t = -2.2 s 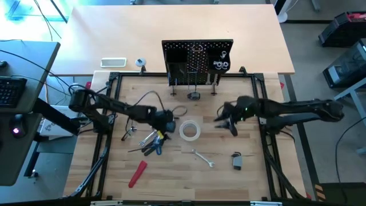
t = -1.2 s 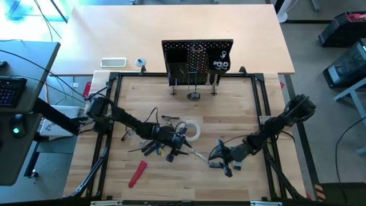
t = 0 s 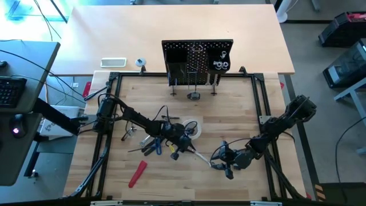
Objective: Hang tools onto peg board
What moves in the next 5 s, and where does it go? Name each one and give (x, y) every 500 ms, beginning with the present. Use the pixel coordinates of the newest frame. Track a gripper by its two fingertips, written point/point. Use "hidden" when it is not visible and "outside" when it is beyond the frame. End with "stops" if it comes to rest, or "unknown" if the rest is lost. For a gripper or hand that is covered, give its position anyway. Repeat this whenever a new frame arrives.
silver combination wrench: (202, 158) (204, 158) (205, 158) (206, 158) (205, 156) (204, 156) (204, 156) (204, 156) (204, 156) (204, 156) (205, 149)
robot's right gripper: (211, 166)/(211, 160) (211, 165)/(211, 159) (214, 164)/(214, 158) (214, 163)/(215, 156) (214, 163)/(215, 155) (214, 163)/(215, 155) (214, 164)/(215, 156) (213, 163)/(214, 156) (214, 163)/(215, 155) (214, 163)/(215, 155) (208, 159)/(209, 152)

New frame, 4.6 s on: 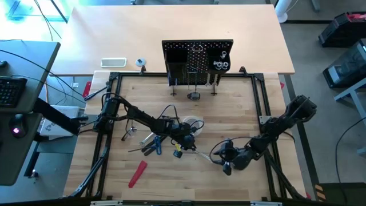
silver combination wrench: (204, 156) (205, 147) (205, 151) (205, 153) hidden (213, 124) (221, 97) (222, 84) (216, 88) (217, 86) (219, 82)
robot's left gripper: (194, 149)/(193, 150) (194, 149)/(193, 150) (194, 149)/(193, 151) (193, 149)/(193, 150) (192, 131)/(192, 132) (194, 114)/(193, 116) (190, 116)/(190, 117) (184, 120)/(184, 121) (184, 123)/(183, 124) stops
robot's right gripper: (213, 162)/(214, 154) (208, 160)/(209, 153) (208, 161)/(209, 157) (208, 159)/(209, 158) (210, 150)/(210, 148) (214, 126)/(215, 125) (223, 99)/(224, 98) (229, 86)/(230, 86) (215, 98)/(216, 97) (219, 92)/(220, 91) (223, 84)/(224, 84)

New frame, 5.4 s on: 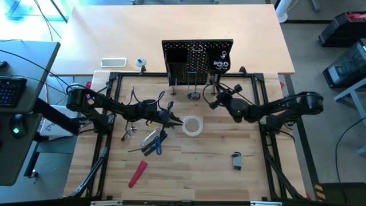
silver combination wrench: (215, 81) (214, 79) (214, 78) (214, 76) stops
robot's left gripper: (183, 123)/(183, 124) (183, 123)/(183, 124) (183, 123)/(183, 124) (183, 123)/(183, 124) (183, 122)/(183, 124) (183, 122)/(183, 124) (183, 123)/(183, 124) (175, 120)/(175, 122) (158, 125)/(158, 128) (156, 132)/(156, 135) (170, 130)/(170, 132)
robot's right gripper: (216, 85)/(217, 85) (215, 83)/(216, 82) (214, 80)/(215, 80) (215, 79)/(216, 79) (215, 79)/(216, 78) (213, 80)/(215, 78) (211, 85)/(217, 81) (211, 94)/(217, 90) (208, 103)/(214, 99) (208, 107)/(213, 102) (208, 111)/(213, 106)

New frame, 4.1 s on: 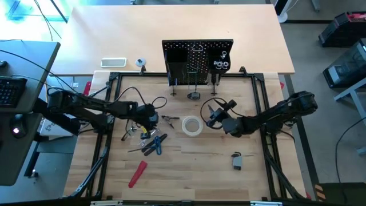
robot's left gripper: (157, 127)/(156, 129) (159, 132)/(159, 134) (172, 132)/(172, 133) (183, 139)/(182, 140) (186, 142)/(185, 143) stops
robot's right gripper: (208, 105)/(213, 100) (208, 108)/(213, 103) (207, 112)/(212, 107) (201, 128)/(204, 122) (193, 144)/(195, 138) (191, 145)/(192, 140) (192, 146)/(193, 143) (193, 145)/(194, 142) (192, 145)/(193, 142) (191, 144)/(192, 141) (190, 142)/(190, 141)

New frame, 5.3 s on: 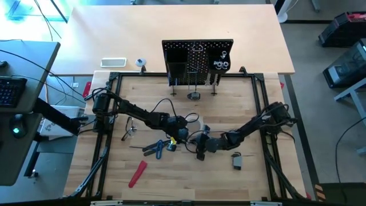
robot's left gripper: (186, 141)/(185, 143) (186, 141)/(185, 143) (185, 131)/(182, 137) (173, 127)/(172, 133) (168, 130)/(169, 134) (167, 130)/(168, 134) (172, 135)/(172, 138) (169, 135)/(169, 138) (168, 137)/(168, 140) (172, 141)/(172, 143) (171, 146)/(171, 146)

